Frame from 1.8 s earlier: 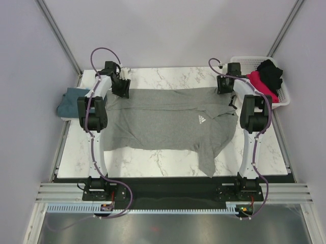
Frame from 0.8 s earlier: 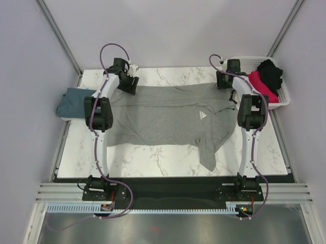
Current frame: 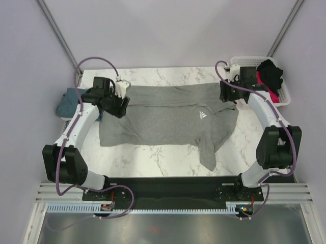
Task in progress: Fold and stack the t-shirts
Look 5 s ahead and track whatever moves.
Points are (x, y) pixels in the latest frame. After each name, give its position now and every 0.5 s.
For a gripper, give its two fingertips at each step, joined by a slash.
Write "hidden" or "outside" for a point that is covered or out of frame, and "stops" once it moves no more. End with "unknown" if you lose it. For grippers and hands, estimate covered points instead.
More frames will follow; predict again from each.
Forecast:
robot's left gripper: (116, 109)/(125, 114) (119, 135)/(127, 139) (119, 139)/(126, 142) (117, 134)/(124, 138) (118, 125)/(126, 129) (119, 131)/(127, 135) (120, 135)/(127, 138) (119, 134)/(127, 137) stops
robot's right gripper: (220, 98)/(229, 96) (216, 122)/(224, 121) (223, 122)/(231, 123) (226, 120)/(234, 120) (226, 124)/(234, 125) (221, 122)/(228, 124) (224, 99)/(231, 101) (227, 97)/(233, 99) (216, 135)/(222, 138) (220, 147)/(225, 150) (220, 151)/(224, 153)

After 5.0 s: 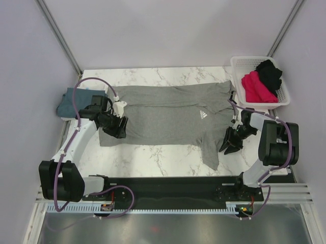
robot's left gripper: (117, 132)/(125, 136) (118, 132)/(126, 136) (118, 132)/(126, 136) (118, 132)/(126, 135) (118, 128)/(126, 132) (118, 131)/(126, 135) (116, 135)/(124, 140) (116, 135)/(124, 140) (116, 134)/(123, 139) (116, 132)/(123, 137) (109, 134)/(117, 138)
robot's right gripper: (219, 151)/(224, 153) (219, 150)/(220, 151) (218, 149)/(220, 150) (224, 147)/(224, 147) (236, 146)/(236, 146) (237, 129)/(243, 129) (235, 155)/(237, 151) (233, 165)/(232, 159) (230, 167)/(228, 162) (228, 169)/(226, 163) (225, 164)/(225, 164)

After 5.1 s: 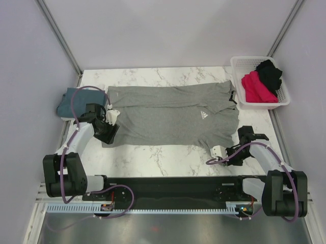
grey t-shirt with white logo: (174, 117) (174, 117) (174, 116) (174, 116) (174, 112) (173, 107) (173, 105) stops
robot's left gripper: (104, 137)/(113, 142) (100, 141)/(107, 146) (103, 145)/(106, 146) (105, 145)/(105, 145) (104, 133)/(104, 133) (104, 126)/(104, 126) (105, 109)/(105, 109) (106, 98)/(107, 99) (106, 94)/(110, 95) (127, 108)/(131, 109) (129, 113)/(133, 113)
robot's right gripper: (225, 164)/(225, 164) (224, 162)/(224, 162) (223, 161)/(223, 161) (223, 150)/(223, 150) (224, 116)/(224, 116) (233, 89)/(233, 89) (233, 82)/(233, 82) (231, 74)/(231, 74) (228, 72)/(236, 69) (214, 91)/(220, 90) (211, 93)/(217, 93)

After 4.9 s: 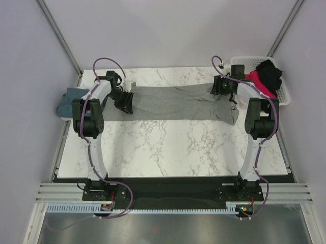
grey t-shirt with white logo: (172, 104) (172, 104) (172, 104) (172, 103) (172, 103) (172, 103) (171, 105) (170, 106) (169, 107) (168, 108) (166, 108)
robot's left gripper: (129, 113)/(133, 113) (129, 113)/(133, 113) (130, 113)/(133, 113) (130, 114)/(133, 115) (127, 112)/(131, 113) (125, 113)/(128, 114) (126, 117)/(130, 119) (130, 139)/(134, 141) (128, 126)/(132, 129) (122, 129)/(125, 131) (122, 131)/(125, 133)
robot's right gripper: (211, 93)/(217, 92) (211, 101)/(215, 101) (212, 99)/(212, 99) (205, 84)/(209, 83) (210, 82)/(216, 82) (210, 99)/(216, 99) (209, 90)/(215, 90) (203, 83)/(210, 83) (207, 73)/(215, 73) (203, 101)/(210, 103) (202, 96)/(209, 98)

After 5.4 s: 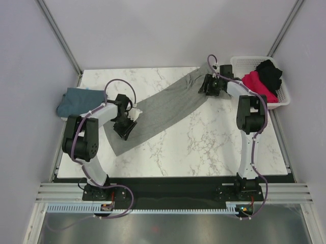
grey t-shirt with white logo: (165, 109) (162, 111) (161, 112) (161, 112) (163, 117) (166, 124) (171, 129) (175, 129) (178, 129) (179, 127) (179, 127)
robot's left gripper: (123, 137)/(127, 139) (125, 147)/(128, 150) (129, 133)/(132, 136) (134, 141)/(138, 143) (141, 147)/(145, 150) (159, 161)/(161, 166) (171, 170)/(173, 175) (182, 170)/(184, 174) (186, 169)/(188, 173) (189, 161)/(192, 167) (191, 133)/(194, 145)
robot's right gripper: (199, 93)/(206, 94) (192, 89)/(199, 91) (199, 87)/(206, 89) (199, 86)/(207, 88) (198, 83)/(205, 85) (192, 80)/(200, 81) (187, 81)/(195, 82) (185, 77)/(193, 78) (183, 75)/(191, 76) (185, 71)/(194, 73) (206, 44)/(216, 46)

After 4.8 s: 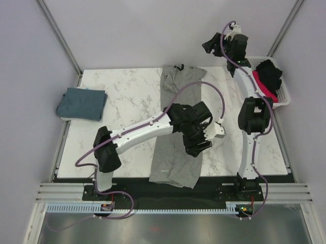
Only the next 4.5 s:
robot's left gripper: (194, 146)/(196, 156) (165, 91)/(172, 97) (166, 86)/(174, 90) (166, 93)/(175, 96) (167, 91)/(176, 93) (167, 89)/(175, 91) (154, 83)/(165, 85) (138, 145)/(148, 141) (137, 163)/(147, 158) (144, 165)/(153, 160)
robot's right gripper: (202, 46)/(211, 48) (200, 71)/(208, 75) (191, 80)/(199, 84) (189, 84)/(196, 88) (187, 81)/(195, 85) (192, 79)/(199, 83) (196, 81)/(204, 85) (197, 145)/(204, 153) (196, 164)/(206, 171) (194, 170)/(202, 175)

